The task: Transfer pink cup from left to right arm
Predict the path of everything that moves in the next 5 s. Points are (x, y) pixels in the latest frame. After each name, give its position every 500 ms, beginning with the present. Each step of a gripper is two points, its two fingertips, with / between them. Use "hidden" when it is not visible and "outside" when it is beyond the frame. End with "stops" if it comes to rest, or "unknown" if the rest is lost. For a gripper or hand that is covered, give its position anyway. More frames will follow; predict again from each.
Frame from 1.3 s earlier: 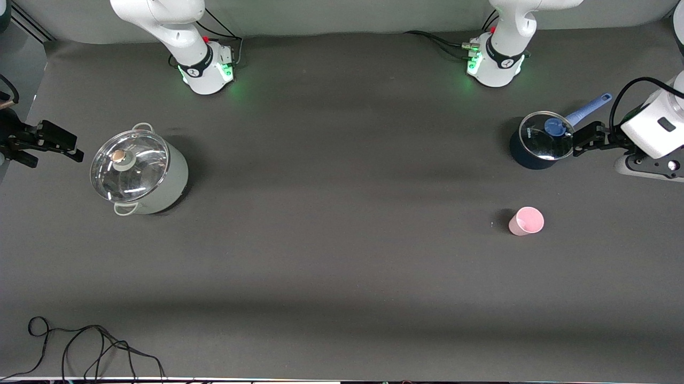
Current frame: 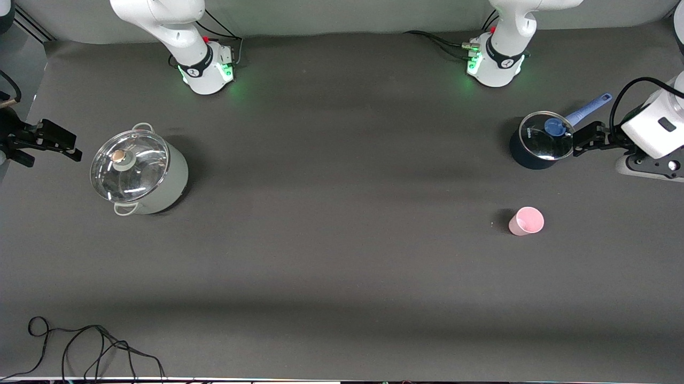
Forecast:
robot's left gripper: (576, 153)/(623, 159) (577, 151)/(624, 161) (602, 145)/(642, 168) (631, 153)/(657, 188) (632, 173)/(648, 210) (596, 188)/(605, 220) (562, 195)/(571, 224) (539, 198)/(547, 225) (527, 204)/(536, 231) (521, 209)/(529, 236) (513, 213)/(521, 240)

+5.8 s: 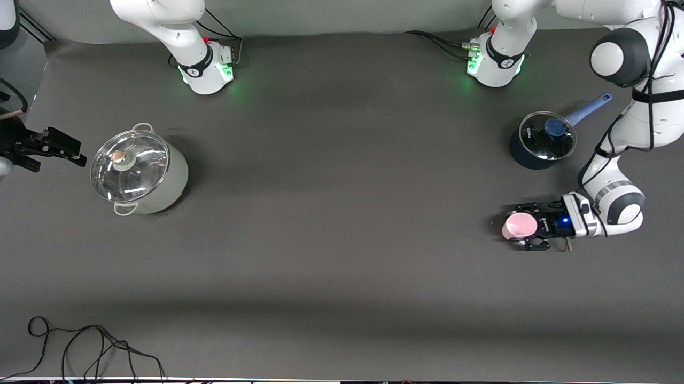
pink cup: (519, 225) (479, 240) (430, 259) (383, 268) (326, 248) (272, 211) (252, 190) (246, 184) stops
robot's left gripper: (503, 220)/(508, 240) (462, 233)/(465, 253) (413, 253)/(419, 275) (370, 270)/(380, 295) (312, 250)/(325, 275) (255, 209)/(269, 234) (235, 187)/(248, 210) stops
robot's right gripper: (41, 168)/(83, 163) (39, 165)/(80, 166) (52, 152)/(80, 171) (61, 149)/(87, 168) (75, 149)/(103, 167) (102, 145)/(131, 162) (153, 145)/(182, 166) (197, 132)/(227, 154) (202, 139)/(232, 162) (212, 154)/(240, 178) (218, 160)/(241, 179)

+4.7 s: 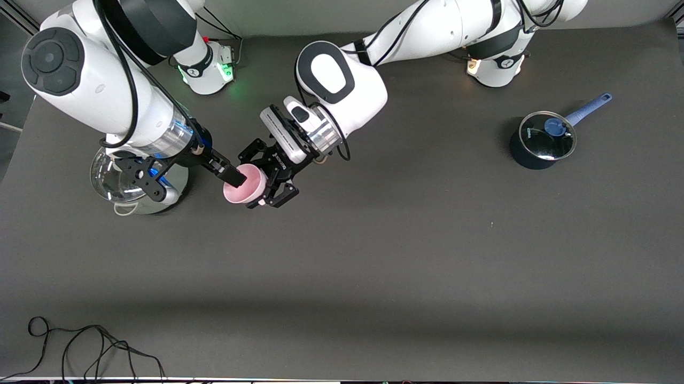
pink cup: (246, 185) (245, 184) (241, 186) (235, 190) (201, 219) (96, 231) (41, 230) (72, 238) (115, 252) (135, 261) (137, 266)
robot's left gripper: (231, 185)/(246, 208) (230, 184)/(245, 207) (228, 181)/(242, 204) (231, 180)/(254, 213) (262, 219)/(284, 253) (319, 220)/(334, 261) (380, 191)/(384, 229) (470, 153)/(465, 193) (524, 106)/(538, 146) (533, 112)/(574, 130) (554, 129)/(599, 130)
robot's right gripper: (214, 157)/(242, 181) (226, 167)/(238, 177) (233, 172)/(234, 173) (223, 182)/(224, 183) (187, 211)/(188, 212) (77, 238)/(78, 238) (4, 222)/(5, 222) (56, 242)/(57, 242) (109, 257)/(109, 257) (120, 265)/(121, 265) (122, 270)/(123, 269)

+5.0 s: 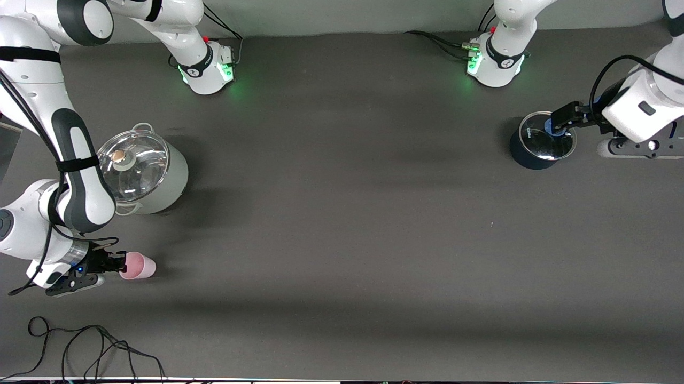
robot's left gripper: (554, 129)/(599, 130) (554, 137)/(598, 137) (549, 136)/(593, 137) (549, 141)/(594, 141) (558, 151)/(603, 152) stops
robot's right gripper: (122, 270)/(123, 269) (107, 273)/(126, 269) (85, 267)/(115, 259) (37, 227)/(72, 219) (29, 190)/(68, 186) (43, 164)/(82, 162) (51, 167)/(89, 166) (46, 168)/(86, 168) (45, 168)/(85, 168) (43, 168)/(83, 166) (43, 165)/(84, 162)

